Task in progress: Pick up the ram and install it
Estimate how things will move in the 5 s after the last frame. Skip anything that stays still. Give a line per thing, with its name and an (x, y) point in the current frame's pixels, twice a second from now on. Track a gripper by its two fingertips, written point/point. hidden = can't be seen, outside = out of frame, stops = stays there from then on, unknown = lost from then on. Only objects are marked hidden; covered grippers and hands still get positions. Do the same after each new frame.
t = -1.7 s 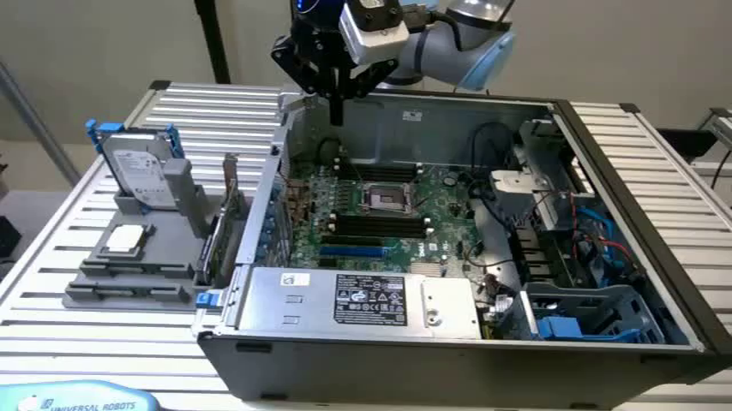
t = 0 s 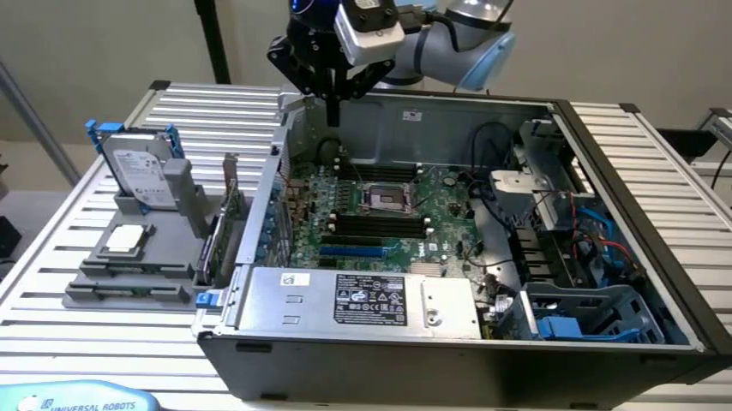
gripper: (334, 120)/(334, 120) (320, 124)/(319, 124) (304, 128)/(303, 128) (286, 133)/(286, 133) (268, 138)/(268, 138) (248, 142)/(248, 142) (226, 145)/(226, 145) (204, 148)/(203, 148) (181, 151)/(181, 150) (158, 153)/(157, 153) (134, 156)/(134, 156)

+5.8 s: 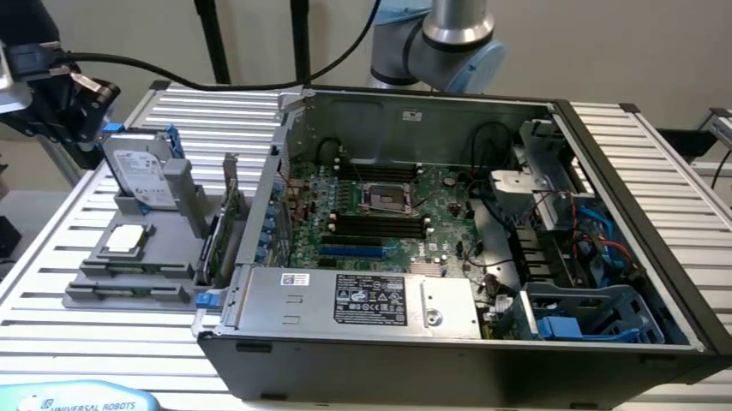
gripper: (96, 161)/(95, 161) (73, 164)/(72, 164) (69, 164)/(68, 164) (69, 164)/(68, 164) (69, 164)/(68, 164) (69, 165)/(68, 165) (68, 165)/(67, 165) (67, 166)/(66, 166) stops

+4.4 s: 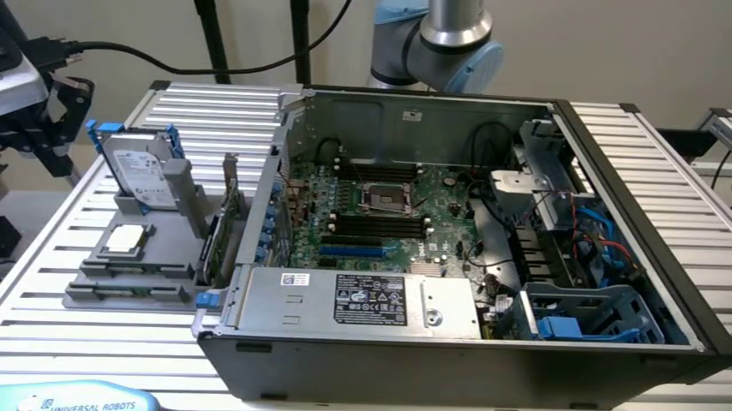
gripper: (65, 168)/(64, 168) (63, 169)/(63, 169) (62, 170)/(61, 170) (61, 171)/(61, 171) (61, 173)/(61, 173) (61, 176)/(60, 176) (61, 178)/(60, 179) (61, 181)/(60, 181) (63, 183)/(62, 184) (65, 186)/(65, 186) (68, 188)/(68, 188)

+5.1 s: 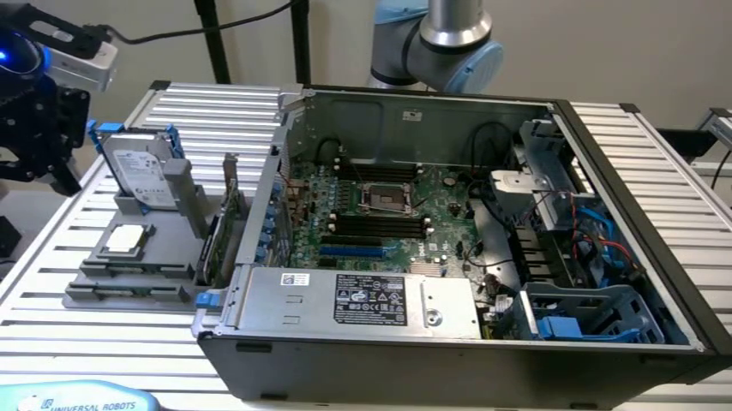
gripper: (69, 188)/(68, 189) (72, 191)/(71, 191) (73, 194)/(73, 194) (76, 198)/(75, 198) (80, 203)/(79, 203) (84, 208)/(84, 209) (85, 213)/(85, 213) (84, 217)/(84, 217) (86, 218)/(82, 225) (93, 218)/(81, 236) (96, 224)/(85, 243)

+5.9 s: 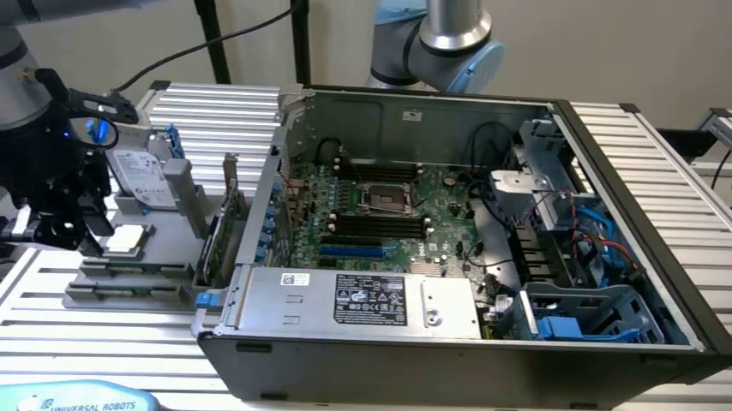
gripper: (103, 234)/(93, 253) (107, 239)/(97, 258) (110, 244)/(101, 263) (113, 250)/(104, 268) (117, 255)/(107, 274) (120, 261)/(110, 279) (123, 267)/(114, 285) (126, 271)/(117, 290) (129, 275)/(120, 293) stops

